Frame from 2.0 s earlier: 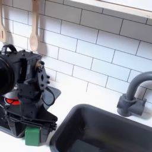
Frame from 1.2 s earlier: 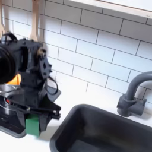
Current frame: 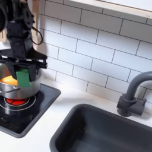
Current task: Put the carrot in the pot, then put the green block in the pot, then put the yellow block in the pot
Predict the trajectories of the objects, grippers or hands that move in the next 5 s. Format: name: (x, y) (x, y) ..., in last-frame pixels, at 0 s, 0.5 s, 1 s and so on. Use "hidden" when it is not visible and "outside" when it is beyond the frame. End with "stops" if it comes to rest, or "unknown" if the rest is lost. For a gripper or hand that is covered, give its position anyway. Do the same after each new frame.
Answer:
green block: (23, 77) (17, 74) (15, 78) (12, 74) (10, 72) (11, 77) (20, 83) stops
gripper: (25, 74) (17, 71) (16, 73) (13, 70) (12, 68) (10, 71) (10, 71) (10, 75) (13, 75) (15, 76) (24, 77)

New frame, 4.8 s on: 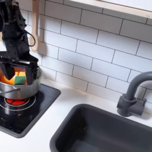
green block: (20, 83) (20, 83) (20, 83) (20, 83) (20, 83) (20, 83) (21, 83) (22, 84) (22, 85) (22, 87) (22, 89)
steel pot: (18, 81) (18, 81) (18, 81) (18, 81) (18, 81) (18, 81) (18, 82) (18, 82) (17, 83) (17, 86) (17, 88)
orange toy carrot: (19, 79) (19, 79) (18, 79) (18, 80) (18, 80) (18, 80) (18, 80) (18, 81) (17, 82) (17, 84) (16, 86)
gripper: (21, 76) (26, 78) (27, 81) (28, 84) (27, 84) (28, 84) (32, 87) (34, 86) (32, 87) (33, 89) (35, 91)

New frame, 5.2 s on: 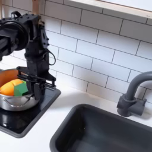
green block: (22, 90) (27, 92) stops
steel pot: (17, 90) (21, 91) stops
orange toy carrot: (16, 87) (18, 89) stops
gripper: (38, 93) (43, 96) (38, 81) (22, 74) outside outside outside outside outside outside outside

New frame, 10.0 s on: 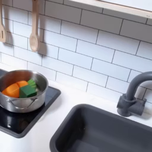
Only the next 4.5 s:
yellow block: hidden hidden hidden hidden hidden hidden (5, 75) (11, 80) (11, 85) (10, 88)
gripper: outside outside outside outside outside outside (6, 78) (10, 79) stops

